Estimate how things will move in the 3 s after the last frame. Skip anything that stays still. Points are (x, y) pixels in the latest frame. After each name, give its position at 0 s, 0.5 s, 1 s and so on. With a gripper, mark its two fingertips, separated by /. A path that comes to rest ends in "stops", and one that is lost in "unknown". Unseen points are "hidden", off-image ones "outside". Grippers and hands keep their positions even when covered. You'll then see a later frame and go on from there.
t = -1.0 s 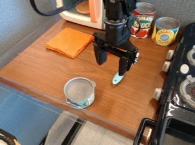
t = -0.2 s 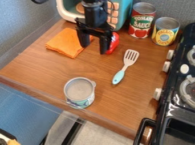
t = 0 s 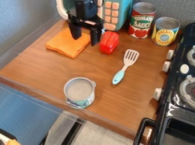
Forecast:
orange folded cloth: (69, 42) (69, 42) (69, 42) (68, 44) (54, 59) (39, 70) (38, 70)
robot gripper: (76, 39)/(93, 45) (68, 34)/(84, 39) (64, 37)/(79, 41) (63, 40)/(77, 45) (50, 52)/(63, 58) (34, 62)/(47, 69) (33, 53)/(47, 59)

